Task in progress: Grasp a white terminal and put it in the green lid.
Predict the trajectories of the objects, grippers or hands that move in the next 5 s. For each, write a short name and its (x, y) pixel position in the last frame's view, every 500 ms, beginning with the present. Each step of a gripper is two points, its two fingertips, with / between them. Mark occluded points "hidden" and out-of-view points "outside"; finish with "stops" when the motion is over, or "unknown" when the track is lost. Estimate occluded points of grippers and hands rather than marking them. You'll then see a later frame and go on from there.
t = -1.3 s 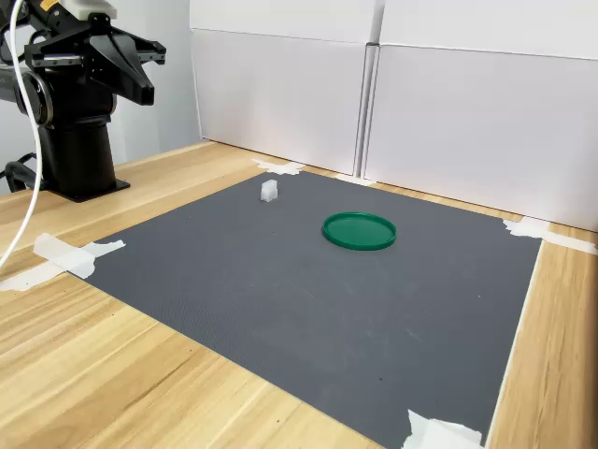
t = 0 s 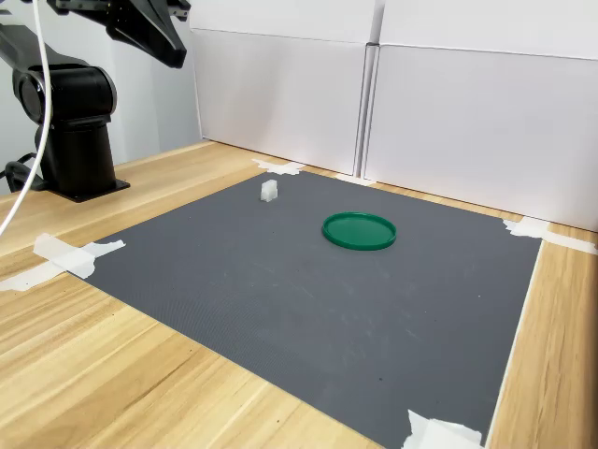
white terminal: (269, 191) (269, 191) (269, 191) (269, 191) (269, 191) (269, 191) (269, 191) (276, 182) (313, 133) (361, 123) (363, 173)
black robot gripper: (183, 58)/(179, 60) (267, 27)/(263, 29) (312, 67)/(309, 70) (291, 99)/(306, 99) (269, 130)/(304, 127) (252, 153)/(288, 157) (246, 184)/(280, 190) (264, 184)/(284, 188) (307, 137)/(319, 138) (354, 129)/(367, 129) (355, 178)/(369, 180)

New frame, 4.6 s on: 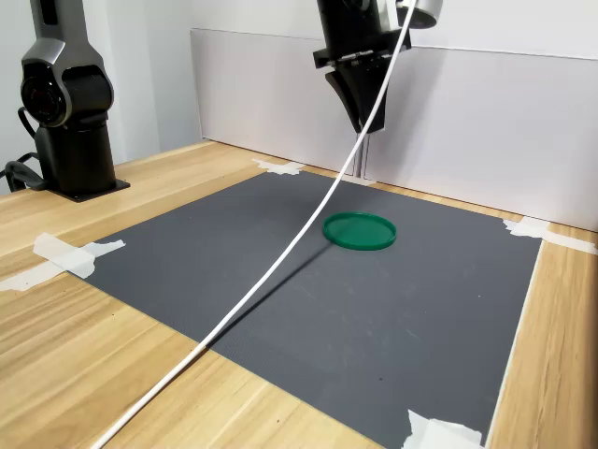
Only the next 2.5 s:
white terminal: (370, 124) (361, 185) (355, 204) (352, 217) stops
black robot gripper: (363, 130)/(377, 131) (353, 190)/(367, 193) (354, 193)/(372, 197) (384, 148)/(411, 147) outside outside

